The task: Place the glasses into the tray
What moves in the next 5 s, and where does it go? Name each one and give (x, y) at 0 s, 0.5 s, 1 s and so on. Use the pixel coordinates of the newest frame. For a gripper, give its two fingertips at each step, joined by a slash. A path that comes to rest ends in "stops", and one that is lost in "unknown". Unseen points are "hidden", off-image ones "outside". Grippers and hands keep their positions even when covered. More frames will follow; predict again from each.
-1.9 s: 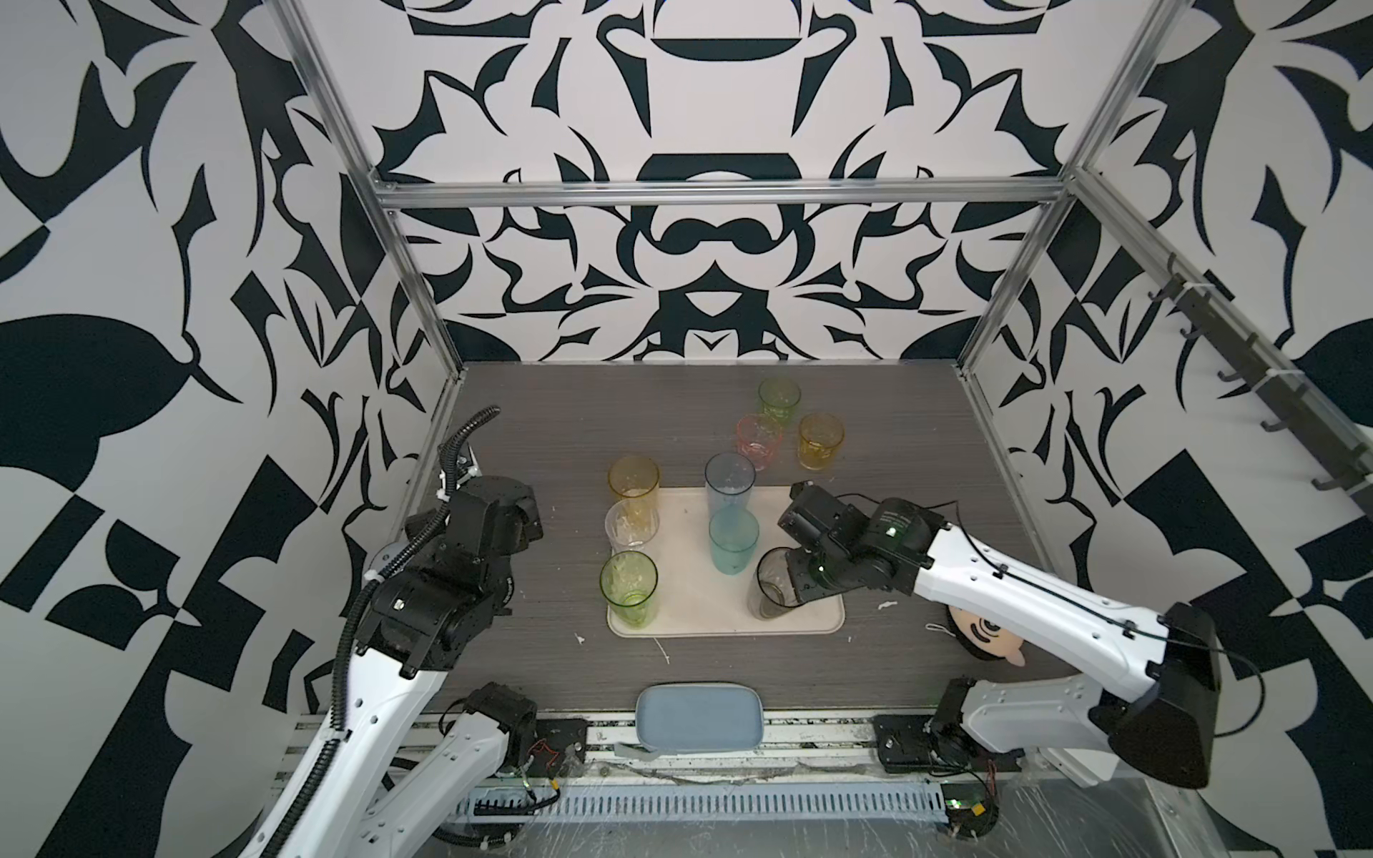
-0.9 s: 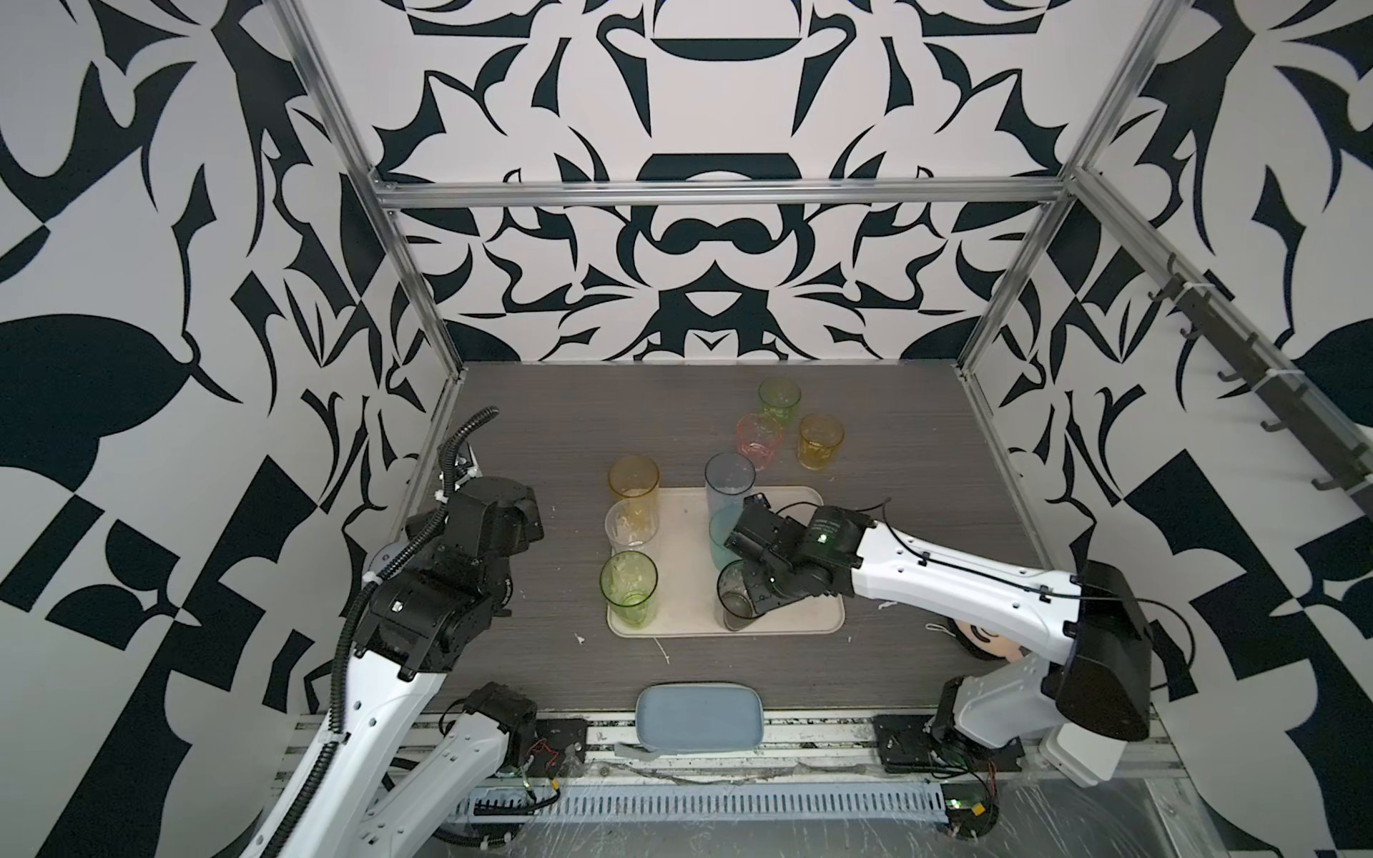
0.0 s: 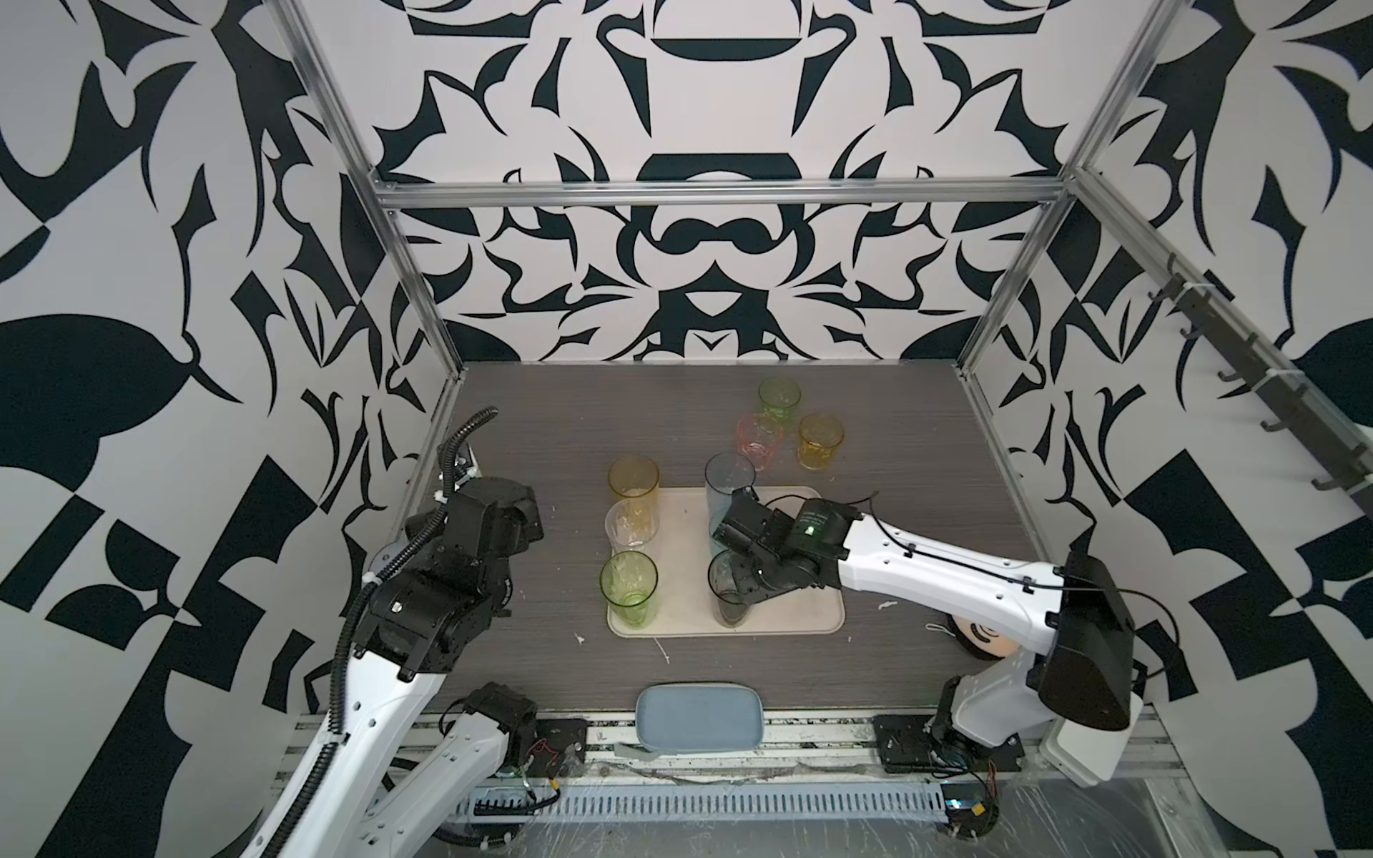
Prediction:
robot's right gripper: (749, 581)/(763, 576) (741, 565)/(764, 557) (756, 514)/(783, 504) (796, 456)/(828, 450) (813, 413)/(855, 412) (795, 399)/(849, 402) (789, 391)/(840, 395) (788, 397)/(834, 402) (789, 399)/(827, 404) (793, 398)/(820, 403) (790, 403)/(805, 406)

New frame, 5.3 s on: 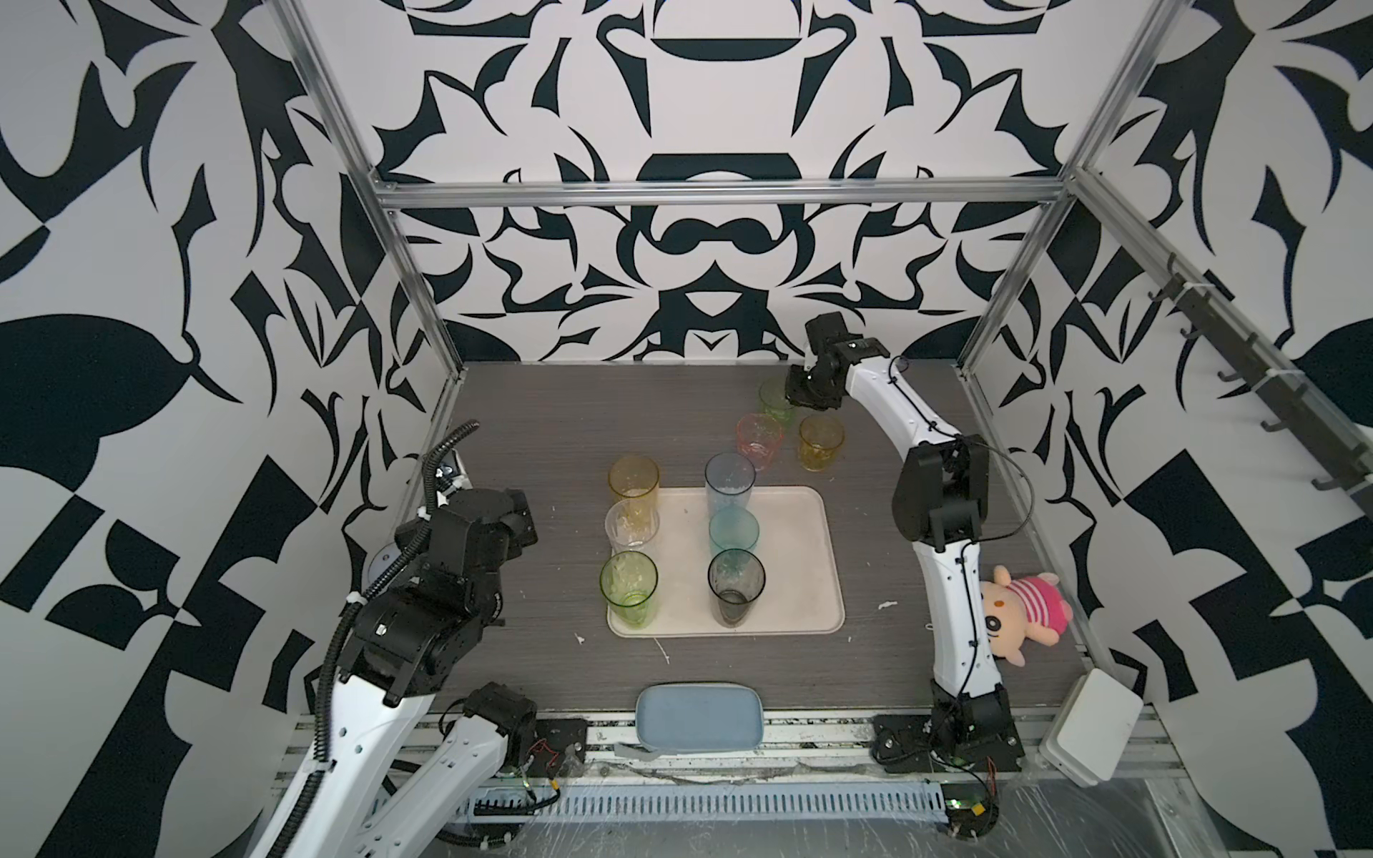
short green glass: (777, 401) (773, 400) (771, 399) (776, 391) (795, 378) (802, 418) (804, 456) (800, 482) (794, 494) stops
robot's right gripper: (790, 397)/(801, 400) (787, 403)/(796, 405) (791, 396)/(791, 396) (797, 385)/(797, 385) (823, 378)/(823, 378) (835, 419)/(835, 419) (832, 453)/(832, 453) (831, 486)/(832, 486) (819, 493)/(819, 493) stops

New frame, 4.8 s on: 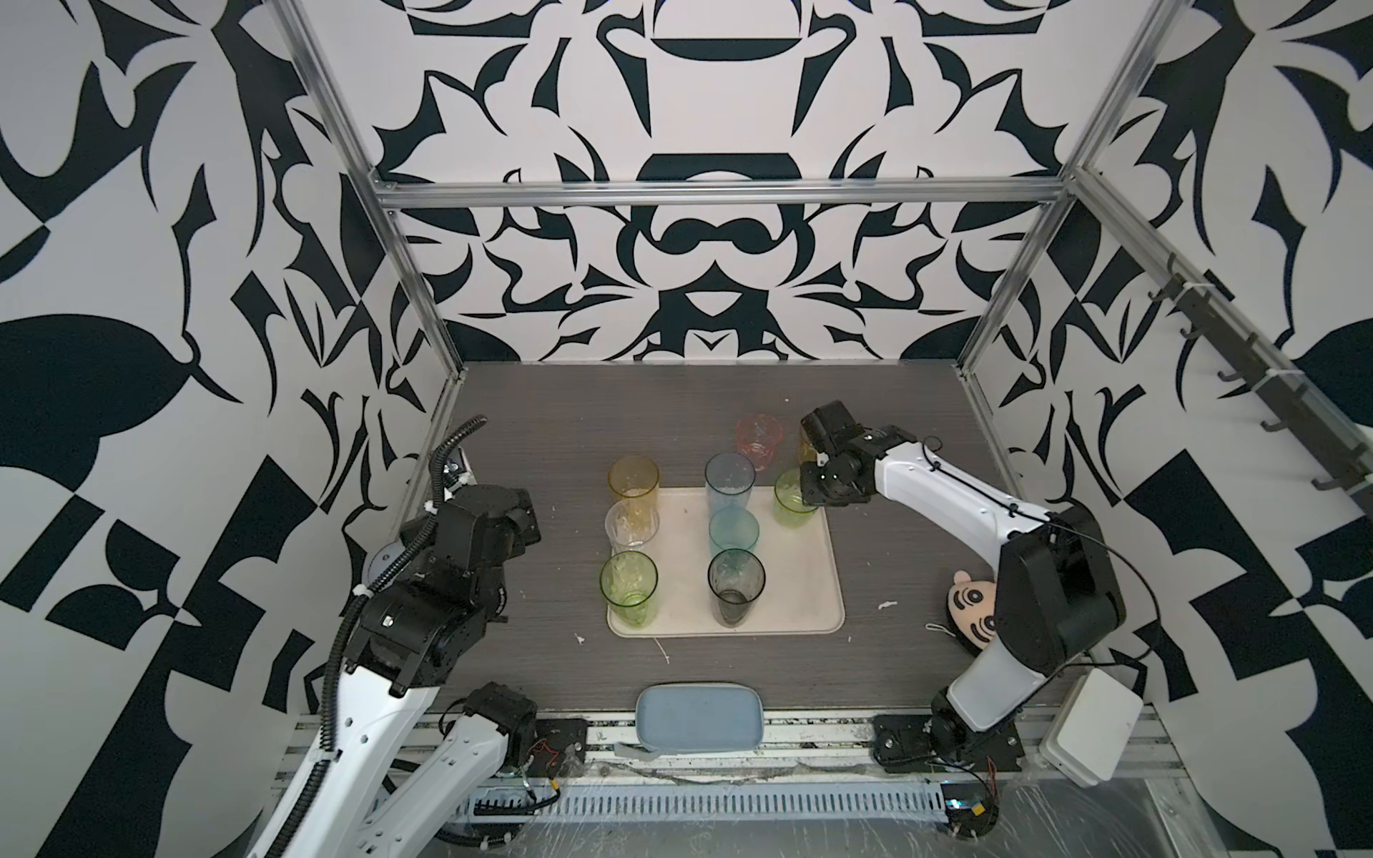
robot's right gripper: (820, 494)/(821, 494) (817, 497)/(818, 497) (802, 497)/(828, 497) (801, 475)/(843, 476) (797, 460)/(847, 461) (780, 430)/(822, 425) (761, 423)/(797, 417) (759, 427)/(789, 423) (761, 434)/(786, 431) (767, 433)/(783, 432) (771, 438)/(773, 438)

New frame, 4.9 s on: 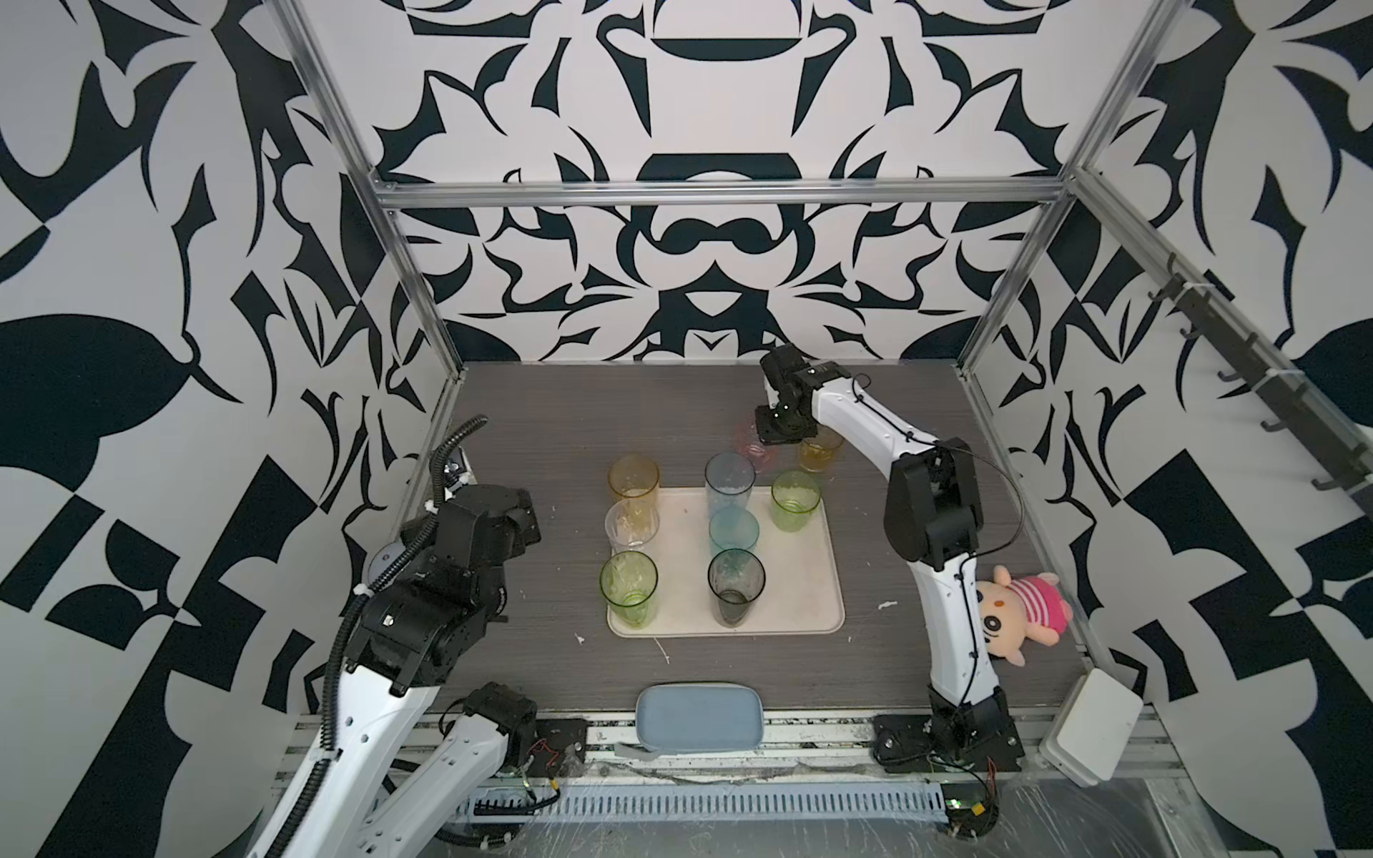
pink glass: (757, 442) (759, 442) (765, 433) (775, 426) (801, 471) (822, 517) (822, 549) (816, 557) (806, 552) stops
robot's left gripper: (438, 513)/(512, 493) (438, 513)/(512, 493) (438, 513)/(512, 493) (437, 514)/(511, 493) (437, 513)/(511, 493) (445, 509)/(518, 490) (454, 503)/(526, 485) stops
robot's right gripper: (770, 438)/(775, 437) (772, 438)/(773, 438) (778, 428)/(778, 428) (798, 424)/(799, 424) (832, 467)/(832, 467) (850, 518)/(851, 518) (844, 556)/(844, 556) (839, 561)/(840, 561) (830, 554)/(830, 554) (821, 544)/(822, 544) (814, 537)/(826, 537)

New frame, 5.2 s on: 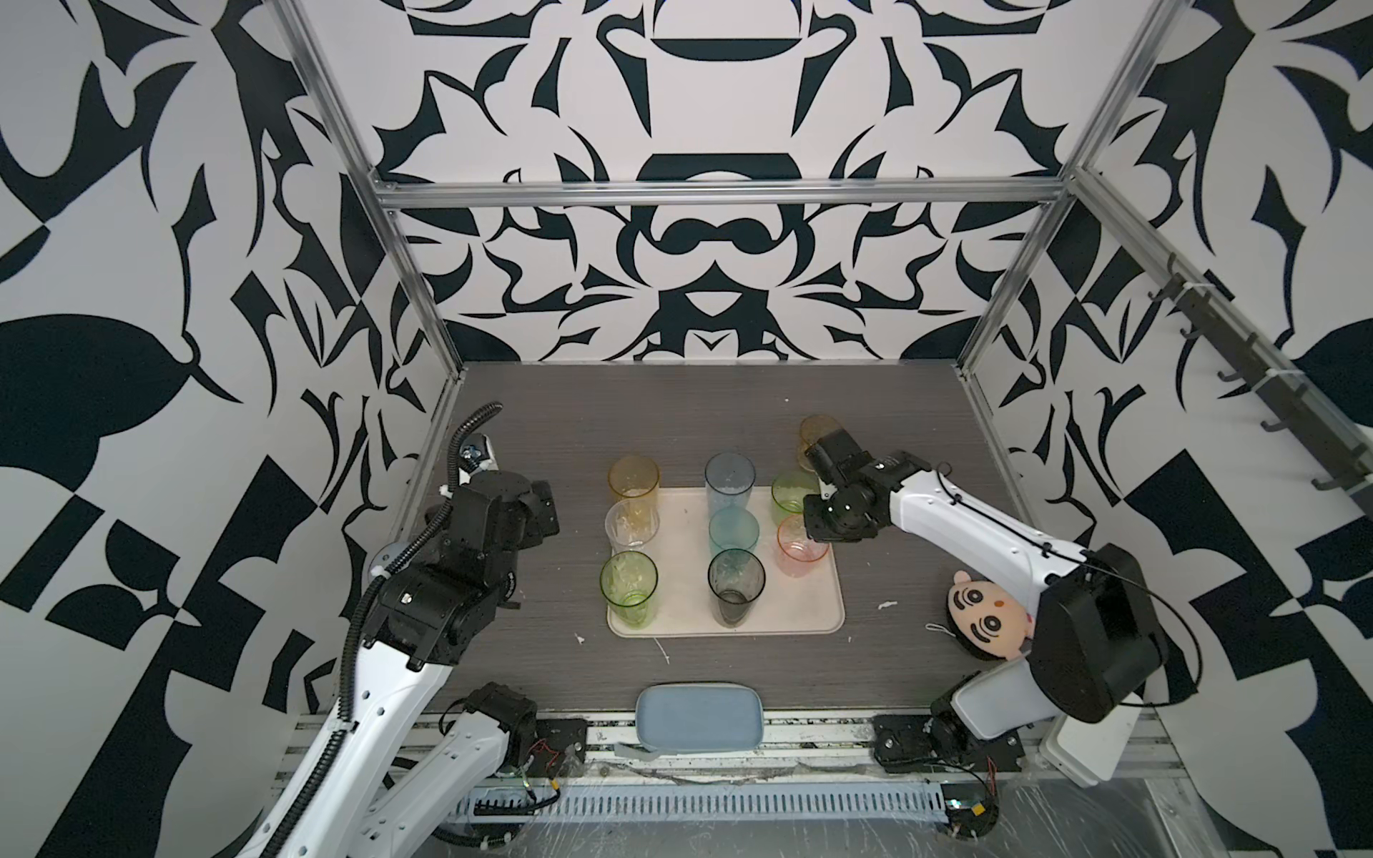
short amber glass: (820, 442) (820, 442) (820, 442) (820, 442) (820, 442) (820, 442) (820, 442) (824, 433) (841, 439) (864, 472) (868, 538)
robot's right gripper: (815, 531)/(827, 531) (837, 479)/(853, 479) (855, 439)/(874, 444) (838, 436)/(858, 441) (829, 431)/(856, 438) (827, 430)/(854, 438) (833, 434)/(844, 437) (839, 440)/(840, 440) (865, 436)/(865, 436) (891, 476)/(891, 476) (896, 546)/(896, 546)

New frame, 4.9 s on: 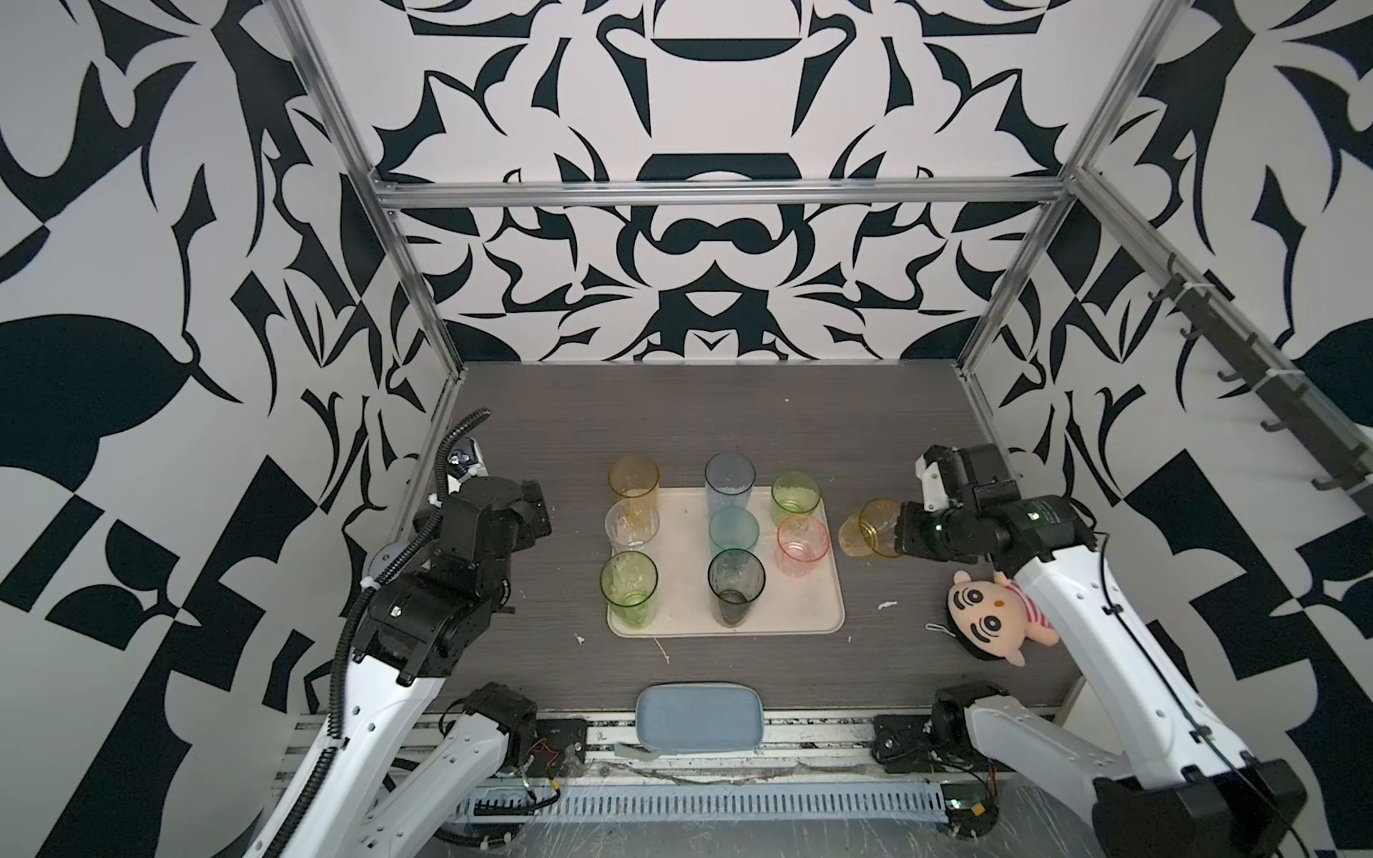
short amber glass: (871, 530) (845, 590) (828, 595) (814, 598) stops
robot's left gripper: (452, 503)/(526, 485) (453, 502)/(526, 485) (453, 502)/(527, 485) (454, 502)/(527, 485) (454, 502)/(527, 485) (454, 503)/(527, 485) (476, 500)/(546, 484) (499, 490)/(565, 472) (470, 488)/(533, 466) (434, 527)/(489, 498) (462, 509)/(514, 486)
robot's right gripper: (899, 536)/(900, 536) (873, 592)/(873, 592) (848, 595)/(848, 595) (836, 599)/(837, 599) (832, 599)/(833, 599) (822, 598)/(841, 597) (818, 581)/(840, 580) (844, 531)/(877, 531) (886, 484)/(932, 491) (900, 495)/(953, 506) (888, 488)/(935, 496)

